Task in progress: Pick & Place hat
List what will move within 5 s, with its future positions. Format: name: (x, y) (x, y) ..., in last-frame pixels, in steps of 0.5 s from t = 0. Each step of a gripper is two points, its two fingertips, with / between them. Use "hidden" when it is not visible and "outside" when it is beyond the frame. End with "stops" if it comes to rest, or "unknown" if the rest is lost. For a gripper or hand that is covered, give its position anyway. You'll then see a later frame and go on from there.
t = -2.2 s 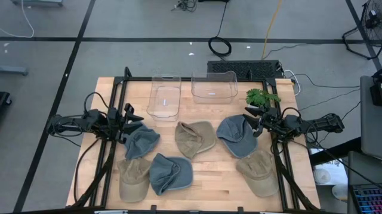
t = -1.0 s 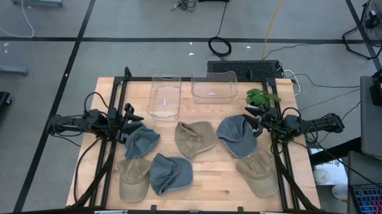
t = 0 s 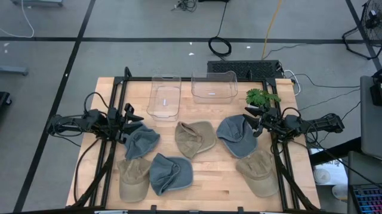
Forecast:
robot's right gripper: (242, 115)/(244, 109) (242, 115)/(244, 109) (242, 115)/(244, 109) (242, 115)/(244, 109) (242, 115)/(244, 109) (242, 115)/(244, 109) (244, 114)/(246, 107) (245, 106)/(248, 99) (236, 93)/(242, 86) (227, 97)/(239, 85) (218, 124)/(228, 113)

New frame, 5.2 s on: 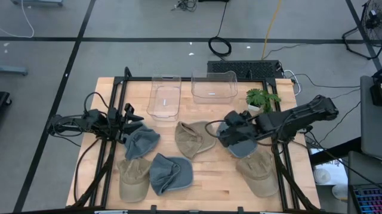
robot's right gripper: (220, 132)/(230, 122) (222, 146)/(232, 137) (225, 149)/(236, 139) (225, 153)/(235, 144) (227, 156)/(236, 148) (227, 155)/(237, 146) (227, 149)/(237, 140) (228, 148)/(237, 138) (229, 148)/(237, 138) (230, 147)/(237, 137) (233, 141)/(233, 141)

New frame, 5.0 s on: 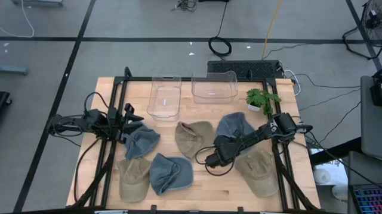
blue baseball cap: (236, 133) (230, 129) (223, 121) (222, 115) (216, 116) (202, 119) (188, 118) (185, 112) (191, 104) (193, 96) (193, 85)
tan baseball cap: (195, 139) (193, 140) (186, 140) stops
robot's left gripper: (144, 119)/(142, 125) (144, 119)/(142, 125) (144, 119)/(142, 125) (144, 119)/(142, 125) (144, 119)/(142, 125) (144, 119)/(142, 125) (144, 119)/(142, 125) (144, 119)/(142, 125) (144, 119)/(142, 125) (143, 118)/(141, 125) (137, 115)/(134, 120)
robot's right gripper: (233, 141)/(233, 141) (228, 141)/(228, 141) (223, 132)/(223, 132) (225, 128)/(225, 128) (222, 132)/(222, 132) (216, 131)/(216, 131) (206, 137)/(206, 137) (205, 126)/(205, 126) (206, 122)/(206, 122) (207, 112)/(207, 112) (205, 102)/(205, 102)

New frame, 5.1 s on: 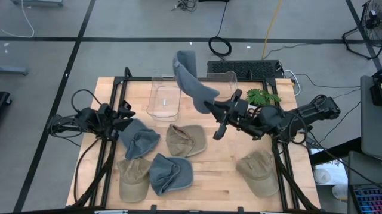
blue baseball cap: (193, 83) (192, 79) (198, 77) (205, 78) (206, 83) (202, 84) (201, 85) (200, 86) (189, 86) (181, 86) (183, 86)
robot's left gripper: (135, 114)/(132, 119) (127, 108)/(123, 112) (135, 98)/(132, 102) (159, 89)/(157, 92) (176, 88)/(169, 95) (189, 92)/(180, 101) (188, 98)/(184, 101) (182, 101)/(182, 101) (166, 98)/(165, 98) (157, 98)/(157, 98) (159, 97)/(159, 97)
robot's right gripper: (205, 101)/(205, 101) (203, 99)/(203, 99) (211, 96)/(211, 96) (220, 98)/(220, 98) (220, 102)/(220, 102) (216, 106)/(216, 106) (215, 106)/(215, 106) (215, 107)/(215, 105) (216, 109)/(217, 95) (231, 100)/(232, 84) (229, 99)/(230, 83)

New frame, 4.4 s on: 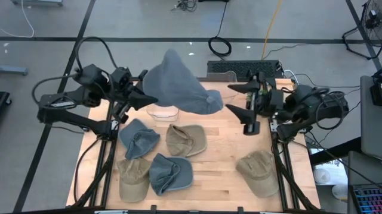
blue baseball cap: (180, 86) (183, 86) (185, 86) (187, 86) (190, 87) (193, 90) (212, 109) (234, 124) (233, 104) (241, 75) (242, 60)
robot's left gripper: (158, 98)/(158, 99) (158, 97)/(158, 97) (161, 97)/(161, 97) (167, 99)/(167, 99) (168, 98)/(168, 98) (169, 98)/(168, 100) (166, 94)/(164, 101) (155, 90)/(151, 98) (151, 89)/(148, 98) stops
robot's right gripper: (227, 103)/(229, 86) (230, 99)/(231, 83) (223, 104)/(223, 88) (214, 108)/(215, 92) (214, 104)/(214, 96) (214, 100)/(214, 100) (223, 109)/(223, 108) (234, 111)/(234, 110) (238, 85)/(238, 84) (245, 53)/(245, 52) (236, 43)/(236, 43)

